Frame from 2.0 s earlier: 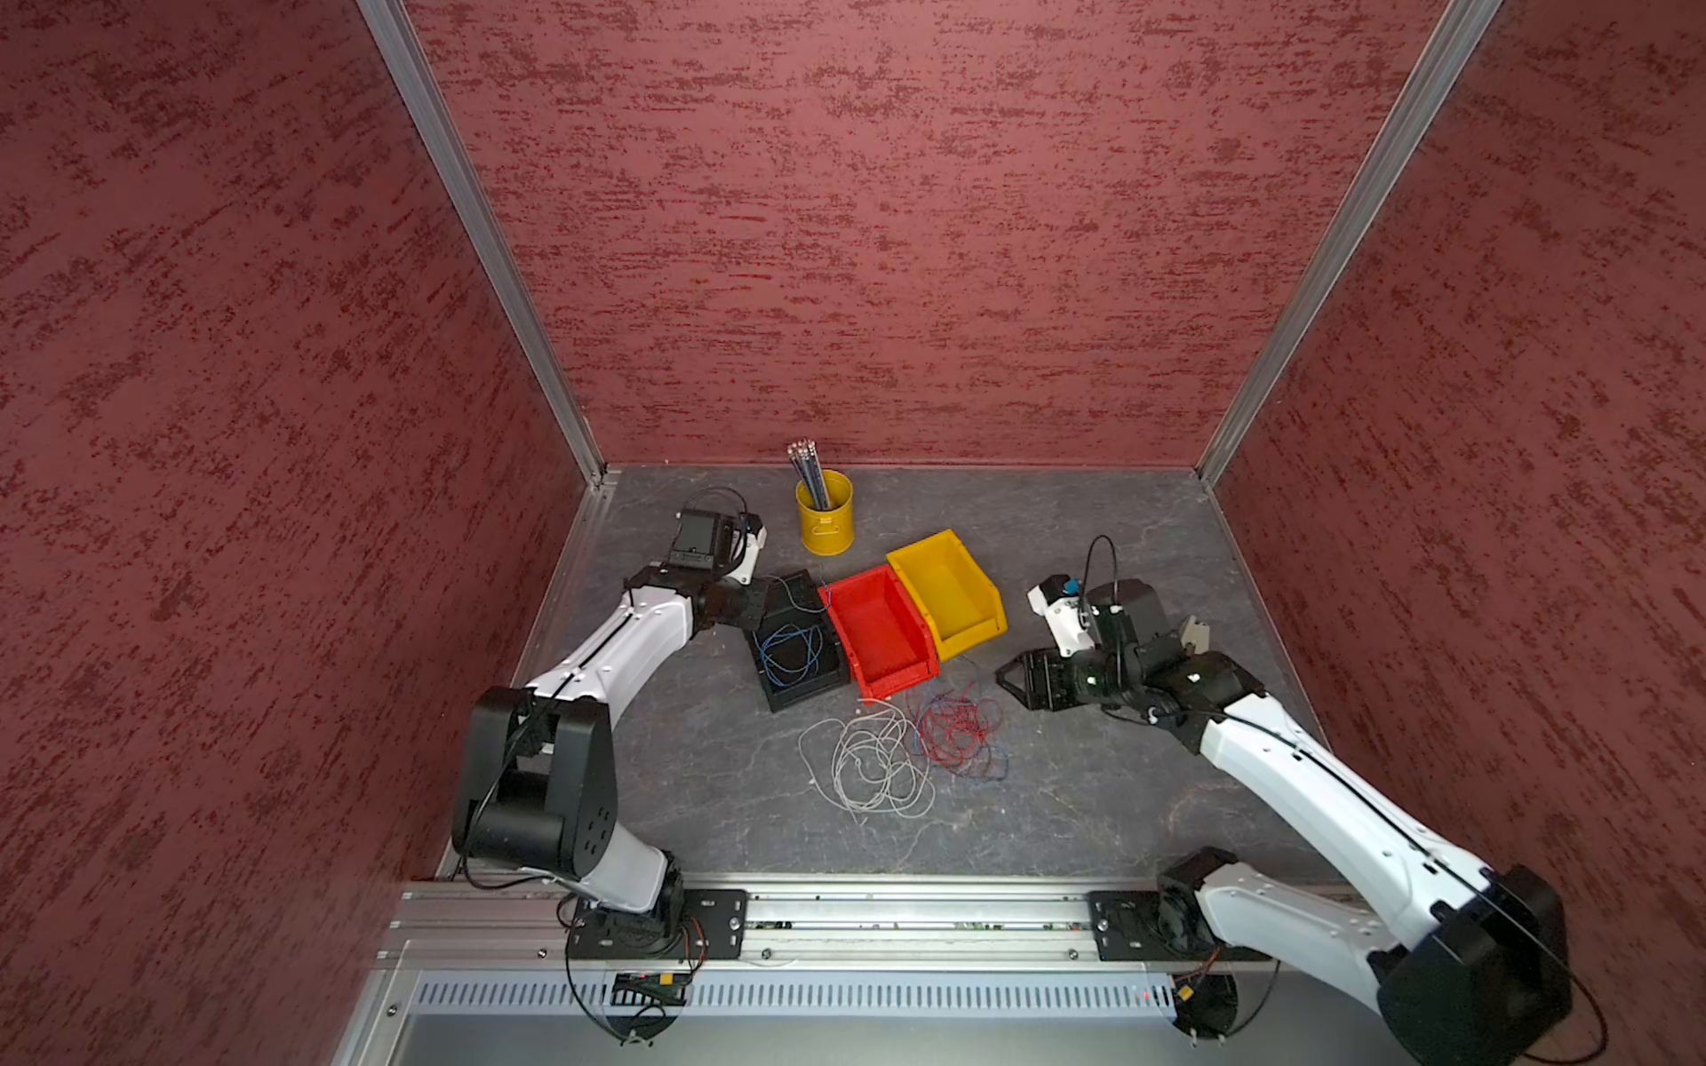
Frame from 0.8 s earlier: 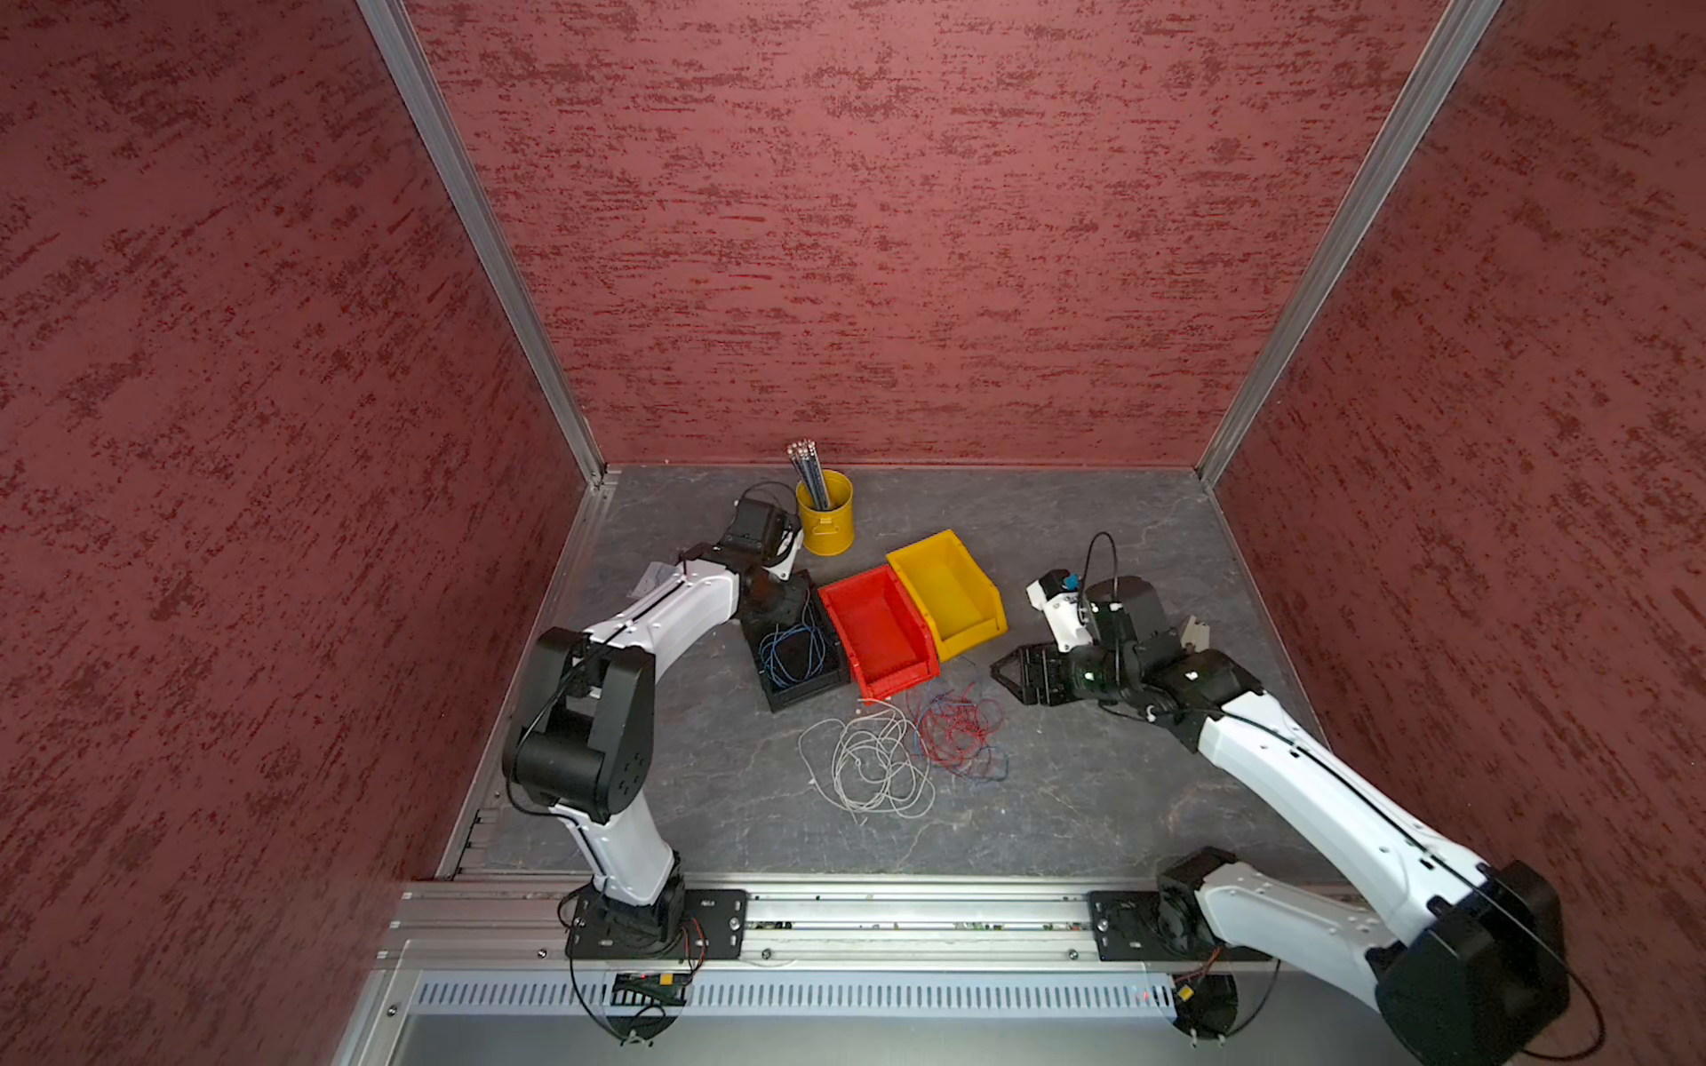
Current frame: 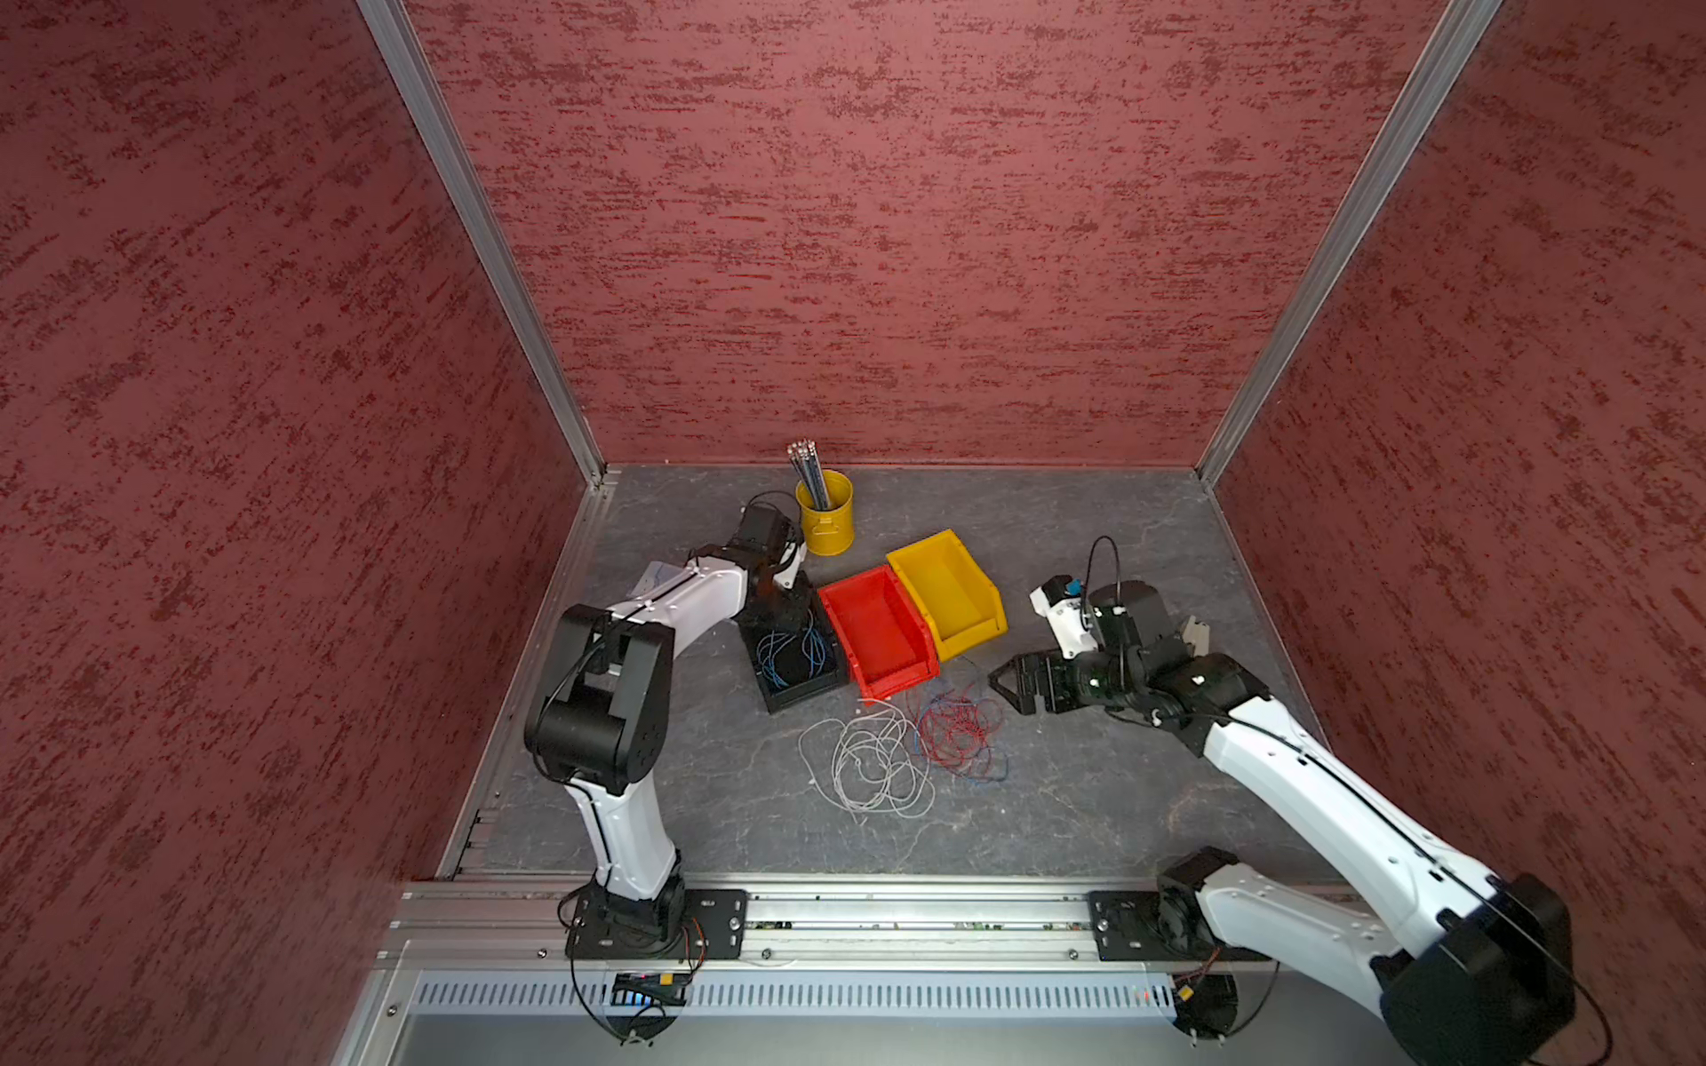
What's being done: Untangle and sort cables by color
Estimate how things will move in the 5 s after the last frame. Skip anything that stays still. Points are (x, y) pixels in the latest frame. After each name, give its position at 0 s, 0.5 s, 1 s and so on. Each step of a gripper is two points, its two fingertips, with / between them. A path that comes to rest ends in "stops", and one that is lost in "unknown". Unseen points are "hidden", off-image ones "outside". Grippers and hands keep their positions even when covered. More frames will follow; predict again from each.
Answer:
blue cable: (970, 741) hidden hidden hidden (965, 738) (974, 717) (990, 677) (1020, 572) (957, 566) (881, 588) (871, 593)
robot's left gripper: (779, 614)/(805, 620) (768, 595)/(819, 602) (756, 582)/(817, 588) (755, 581)/(817, 586) (756, 586)/(817, 589) (764, 563)/(817, 559) (783, 531)/(817, 526) (818, 528)/(839, 523) (852, 500)/(874, 516) (858, 500)/(879, 554) (864, 511)/(872, 563)
robot's right gripper: (989, 682)/(1040, 671) (979, 724)/(1020, 713) (956, 802)/(996, 777) (948, 787)/(982, 760) (968, 779)/(973, 775) (983, 717)/(984, 716) (1012, 651)/(1014, 650) (1031, 570)/(1033, 570) (956, 547)/(957, 547) (906, 551)/(906, 551) (896, 556)/(897, 556)

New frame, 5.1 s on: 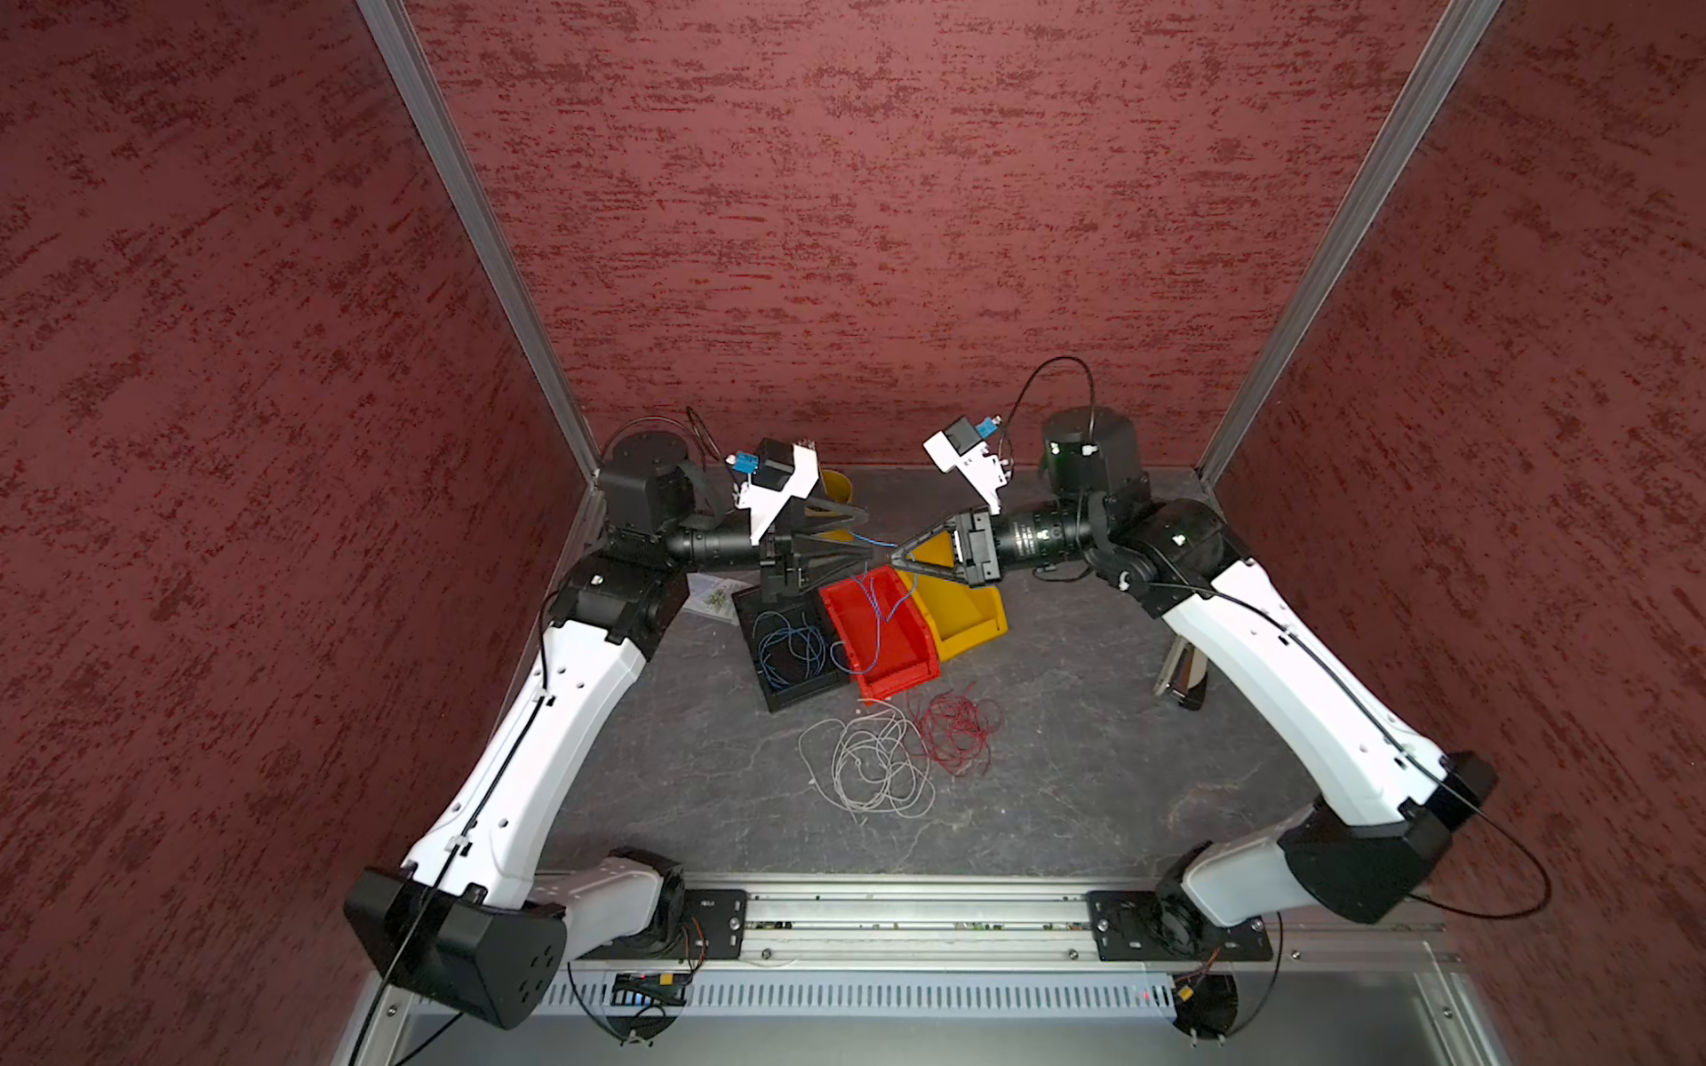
blue cable: (869, 594) (884, 598) (862, 602) (854, 599) (862, 601) (861, 599) (842, 578) (806, 593) (791, 604) (786, 614) (785, 620)
robot's left gripper: (866, 516)/(871, 552) (871, 523)/(874, 558) (866, 504)/(873, 558) (873, 512)/(878, 566) (882, 549)/(882, 549) (872, 537)/(872, 538) (841, 511)/(842, 512) (809, 507)/(810, 507) (796, 513)/(796, 513) (784, 533)/(785, 534) (784, 543)/(784, 543)
robot's right gripper: (894, 556)/(894, 556) (894, 554)/(894, 554) (893, 553)/(893, 553) (888, 556)/(889, 556) (889, 553)/(890, 553) (896, 541)/(929, 535) (969, 520)/(1015, 523) (969, 531)/(1016, 536) (968, 537)/(1015, 546) stops

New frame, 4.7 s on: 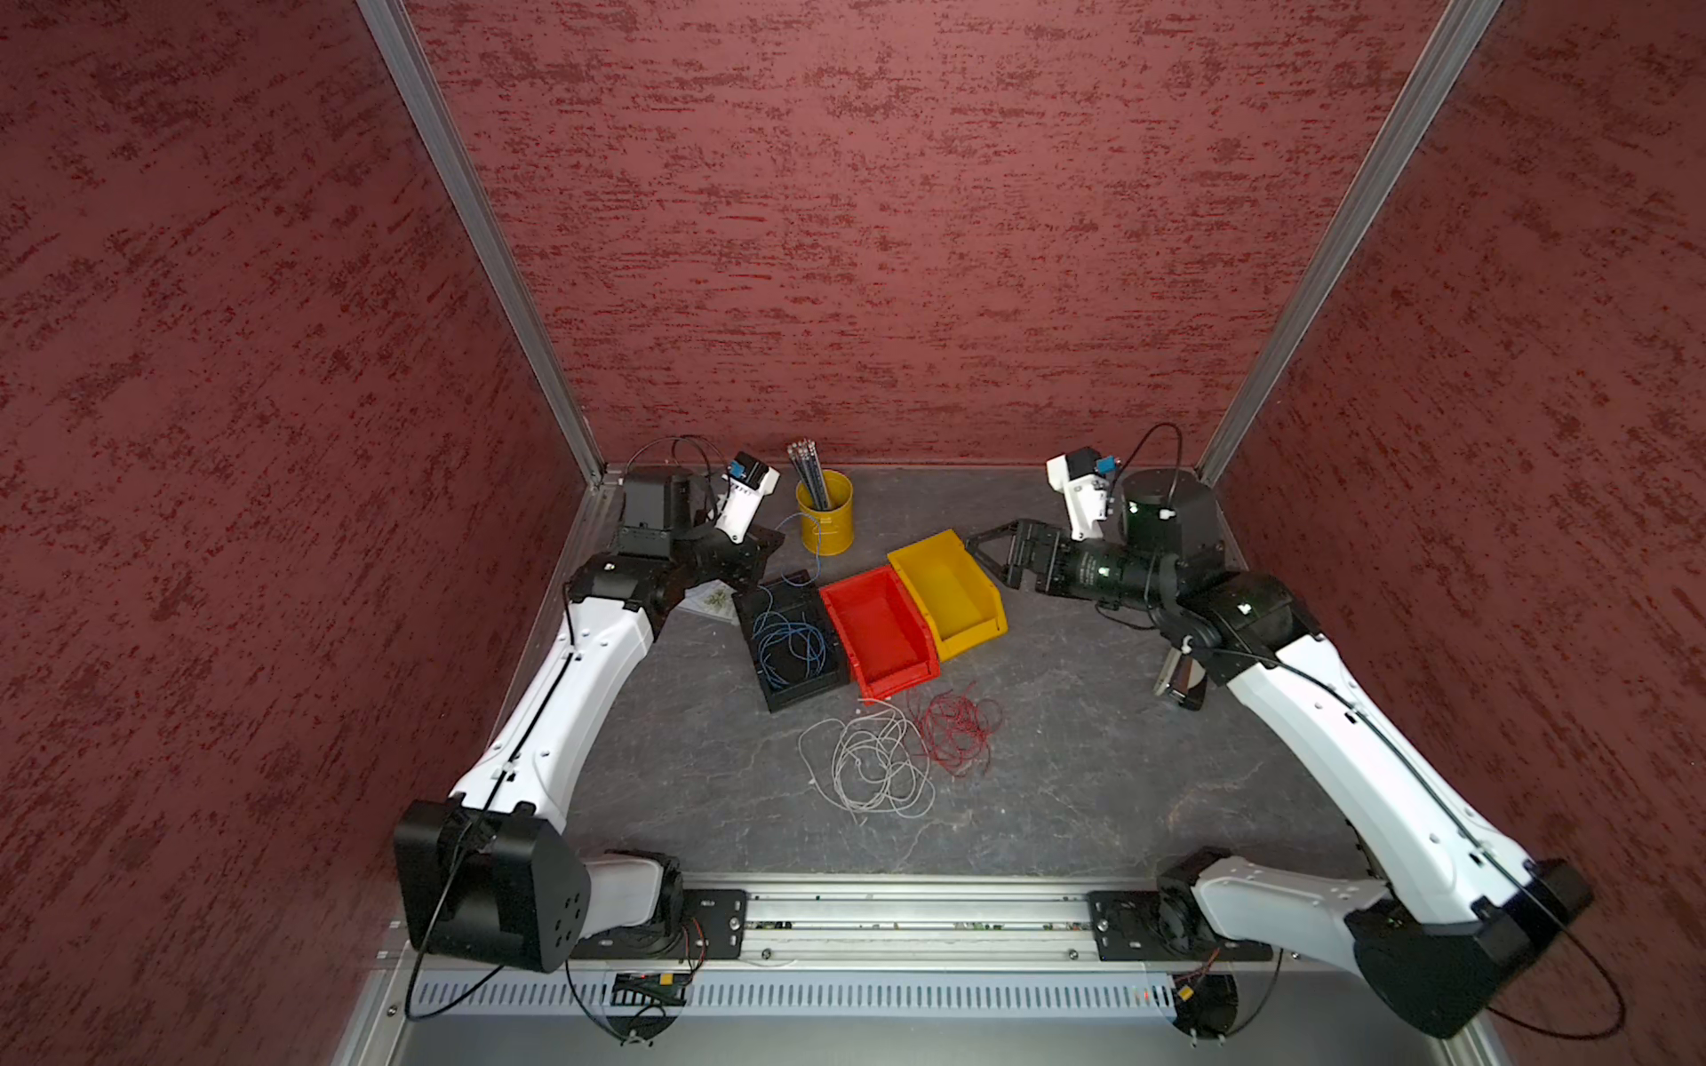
robot's left gripper: (780, 538)/(781, 538) (796, 533)/(797, 533) (814, 547)/(814, 547) (776, 578)/(776, 578) (785, 600)/(785, 600) (782, 622)/(783, 622) (792, 620)/(792, 621) (795, 615)/(796, 615) (792, 614)/(807, 617) (788, 613)/(809, 618) (784, 593)/(815, 599)

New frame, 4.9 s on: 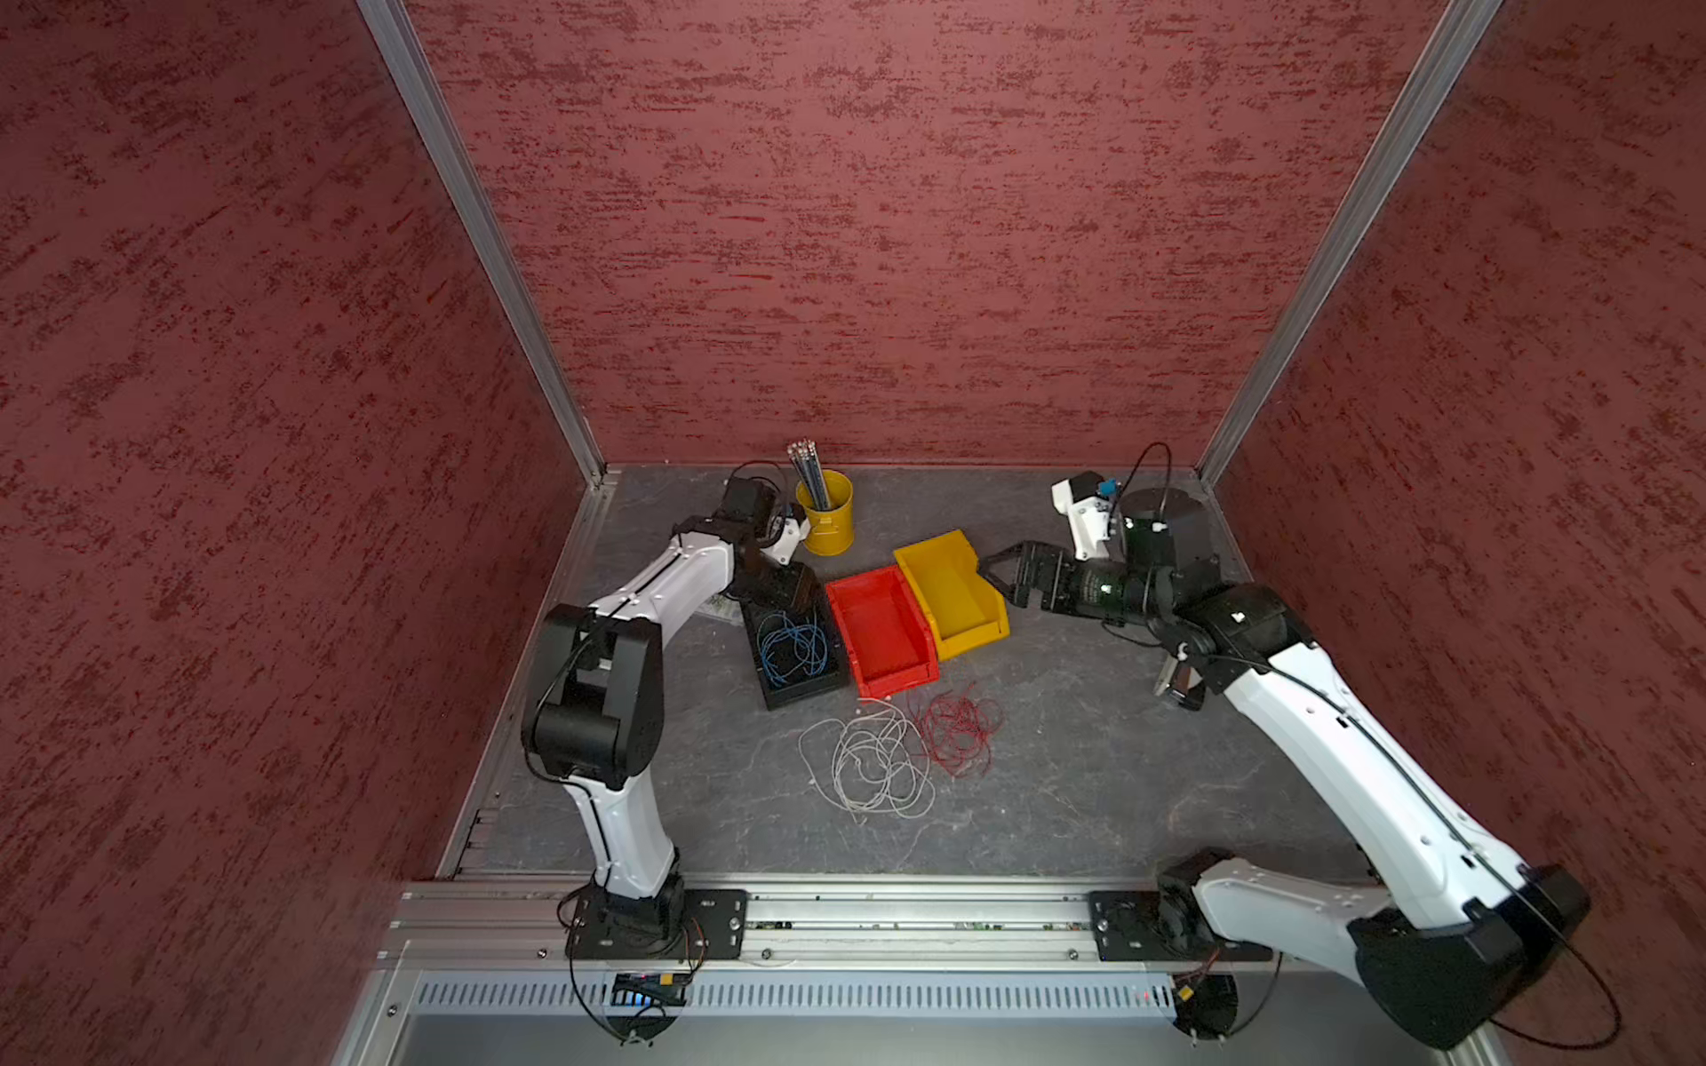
robot's left gripper: (785, 594)/(814, 600) (774, 589)/(815, 599) (763, 568)/(817, 574) (791, 591)/(837, 584) (785, 586)/(829, 575) (813, 623)/(841, 601) (817, 656)/(843, 636) (810, 659)/(835, 638) stops
robot's right gripper: (980, 566)/(1029, 576) (984, 563)/(1031, 574) (982, 565)/(1028, 577) (981, 568)/(1014, 577) (963, 609)/(1008, 617) (918, 725)/(961, 722) (892, 728)/(920, 720) (878, 714)/(902, 703) (871, 710)/(891, 701) stops

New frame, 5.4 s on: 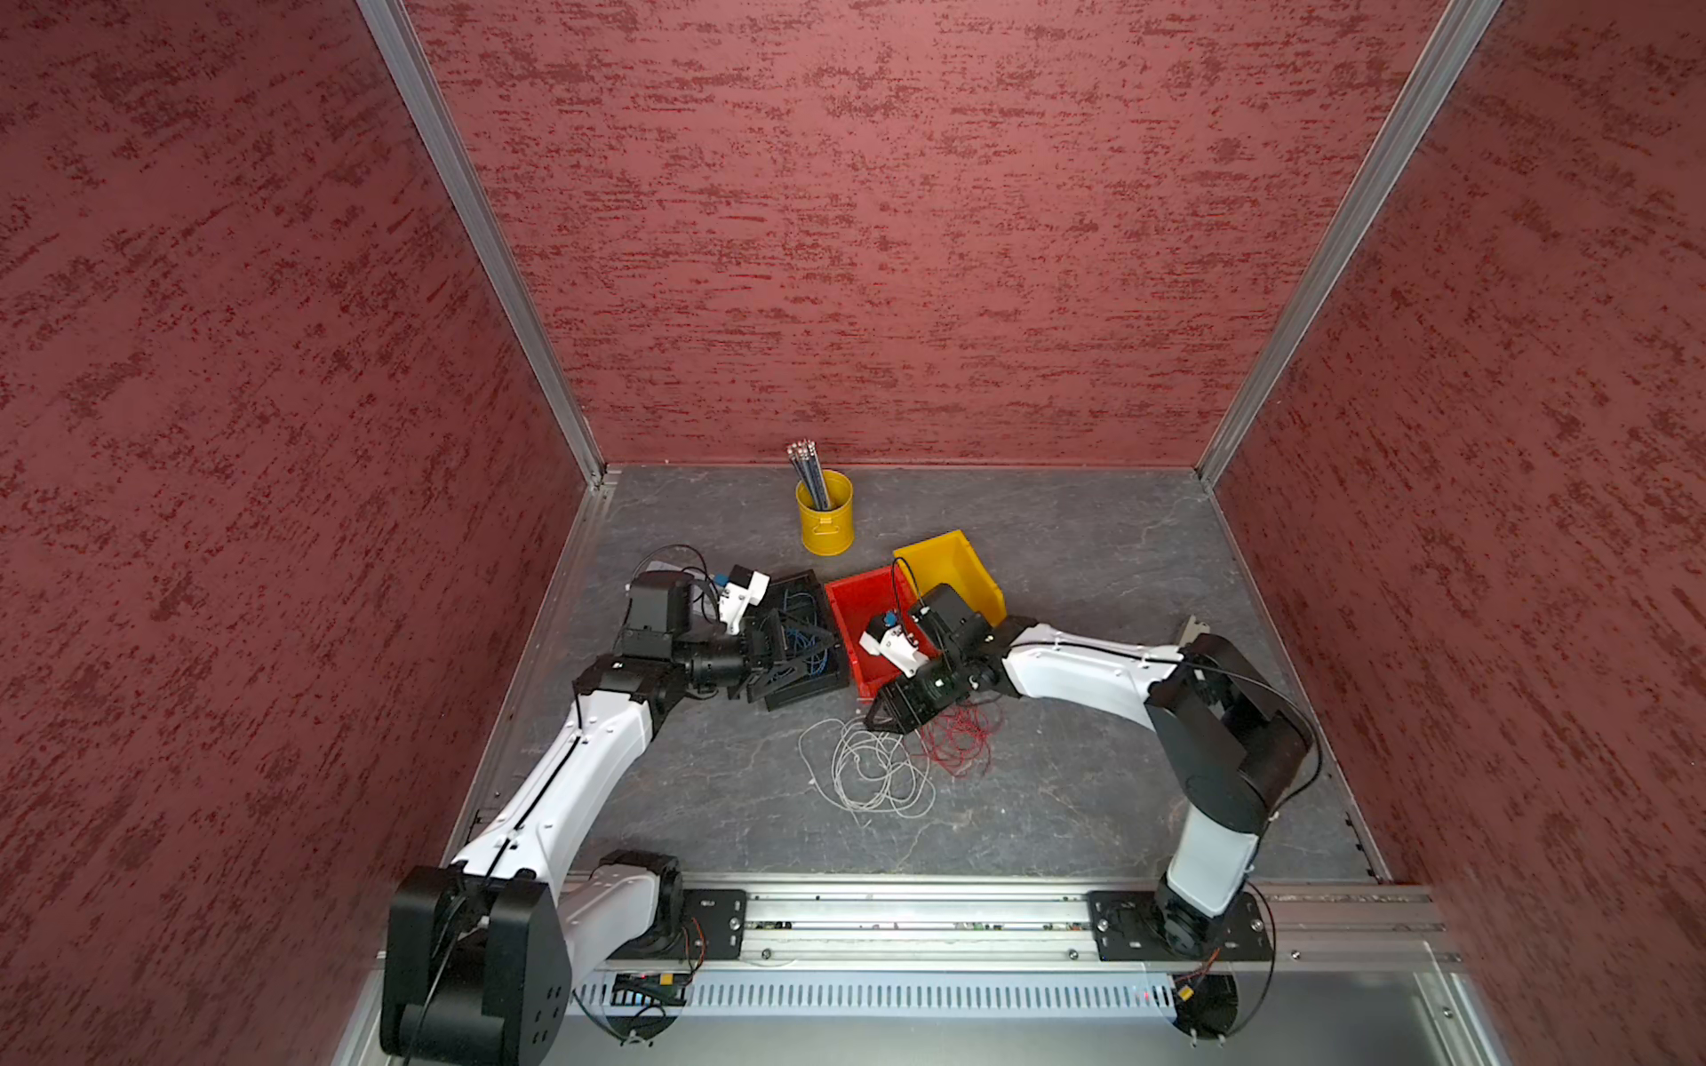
short white cable: (882, 749) (884, 751) (893, 737) (922, 705) (959, 649) (995, 575) (996, 558) (1009, 542) (1073, 511) (1128, 384) (1093, 418)
long tangled white cable: (874, 762) (876, 766) (879, 764) (881, 761) (884, 758) (887, 755) (890, 752) (895, 752) (902, 754) stops
robot's left gripper: (806, 667)/(831, 640) (806, 667)/(831, 640) (806, 664)/(831, 638) (823, 633)/(851, 633) (870, 611)/(900, 635) (889, 596)/(918, 631) (969, 597)/(996, 651) (1007, 617)/(1024, 647) (987, 661)/(999, 679) (980, 681)/(986, 688) (964, 662)/(982, 678)
robot's right gripper: (866, 727)/(886, 713) (880, 736)/(892, 725) (896, 701)/(898, 700) (940, 660)/(940, 659) (991, 594)/(992, 593) (1035, 508)/(1037, 507) (1027, 490)/(1028, 489) (1039, 482)/(1040, 481) (1136, 424)/(1138, 424) (1211, 327)/(1213, 327) (1157, 364)/(1159, 364)

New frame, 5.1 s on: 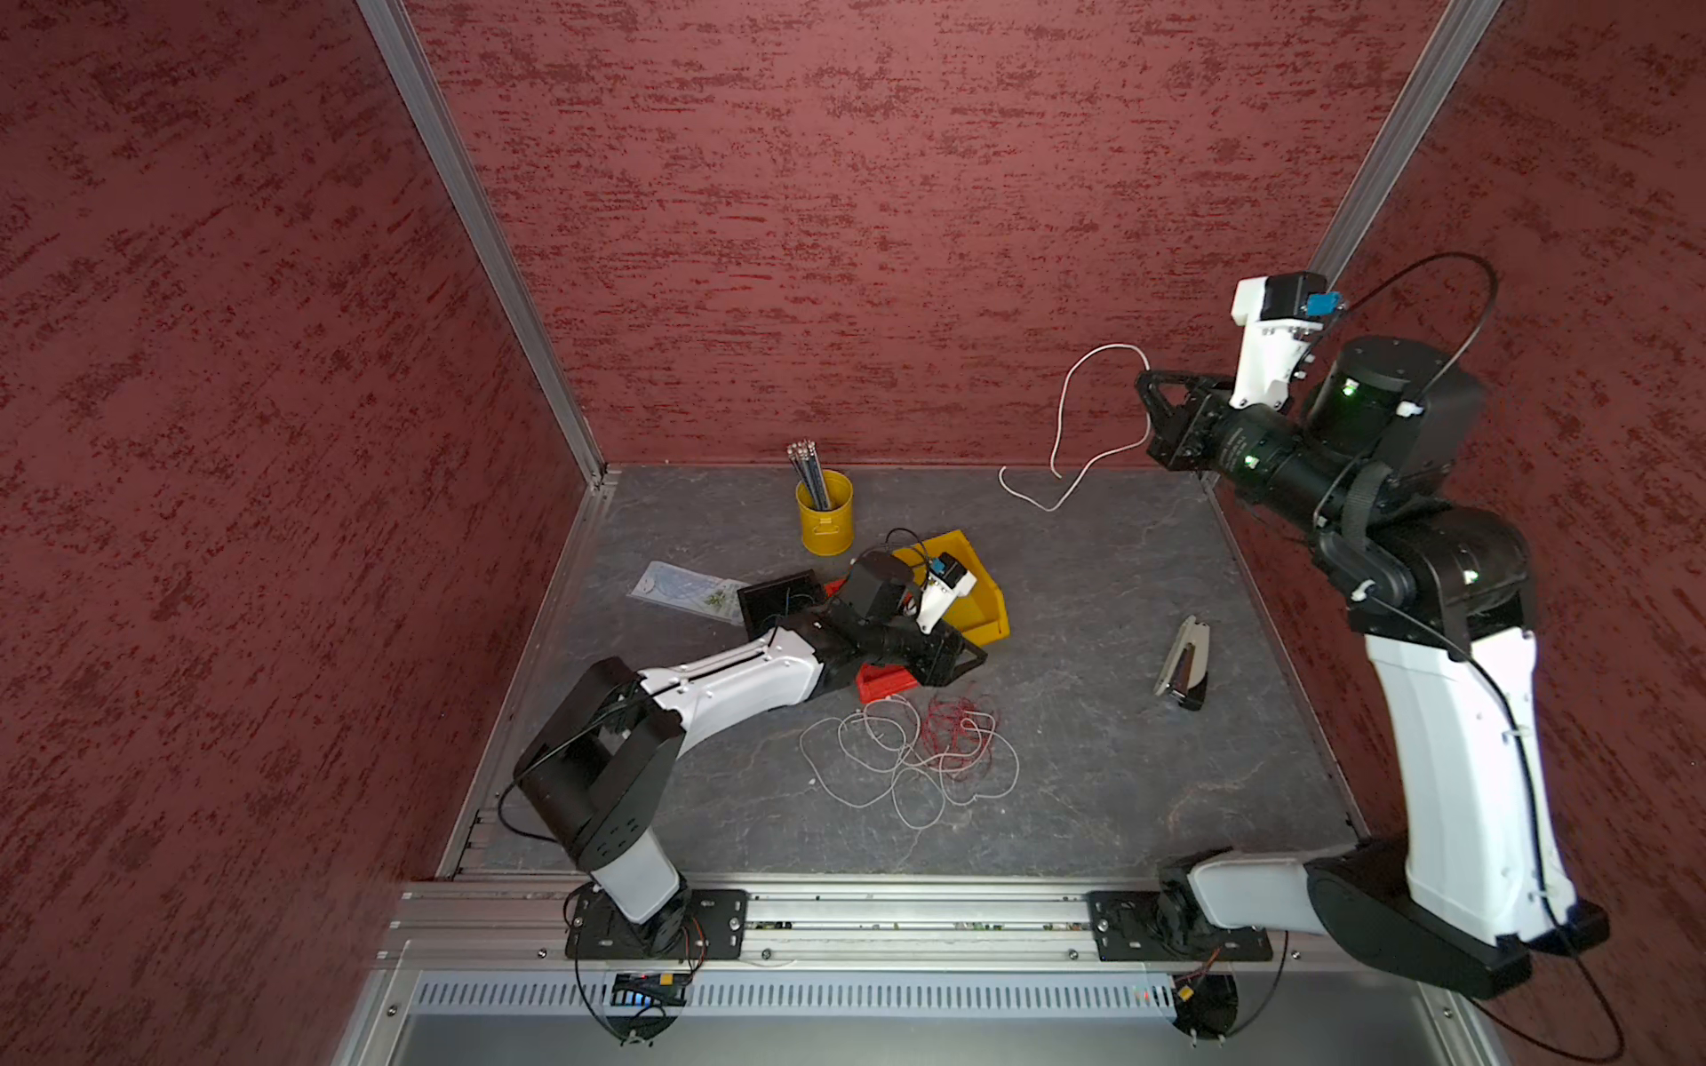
short white cable: (1082, 434) (1033, 461) (984, 488) (936, 514) (911, 552) (887, 589) (882, 605) (881, 614) (880, 624) stops
robot's left gripper: (962, 640)/(985, 660) (902, 578)/(949, 608) (784, 579)/(839, 582) (762, 608)/(816, 599) (762, 624)/(815, 614) (757, 640)/(809, 627) (757, 652)/(809, 637) (759, 656)/(811, 640) (762, 657)/(813, 641) (796, 648)/(842, 643) (860, 674)/(902, 700)
robot's right gripper: (1146, 376)/(1148, 377) (1099, 409)/(1101, 409) (1031, 443)/(1032, 443) (962, 478)/(963, 479) (930, 510)/(931, 510) (902, 551)/(903, 551) (891, 585)/(892, 585) (883, 599)/(885, 599) (872, 595)/(895, 590) (913, 579)/(945, 572) (973, 712)/(1010, 728)

